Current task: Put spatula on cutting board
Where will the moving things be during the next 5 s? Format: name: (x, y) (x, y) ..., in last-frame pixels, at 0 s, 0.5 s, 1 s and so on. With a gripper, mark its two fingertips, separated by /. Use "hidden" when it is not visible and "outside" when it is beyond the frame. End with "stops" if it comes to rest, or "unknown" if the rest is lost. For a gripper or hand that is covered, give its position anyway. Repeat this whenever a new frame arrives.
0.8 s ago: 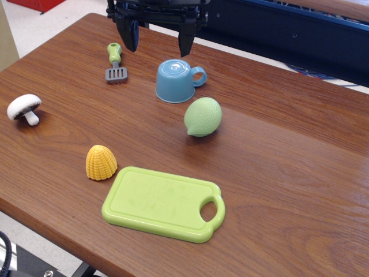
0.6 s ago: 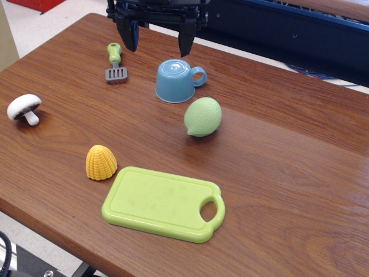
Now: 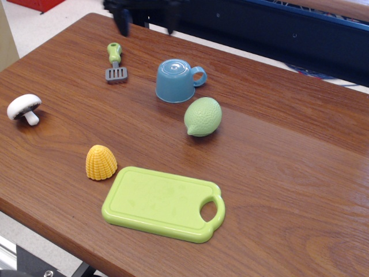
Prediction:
green-handled spatula: (116, 63) (116, 63) (116, 63) (116, 63) (116, 63) (114, 60) (104, 52) (122, 99) (151, 158) (161, 189) (160, 196)
black robot gripper: (125, 36)/(171, 34) (78, 37)/(118, 33) (86, 50)/(124, 45) (94, 60)/(127, 56) (101, 67)/(126, 63) (105, 65)/(122, 63) (94, 61)/(115, 58) (111, 107)/(134, 104) (139, 161)/(164, 160) (144, 188)/(182, 189) (130, 171)/(185, 170)

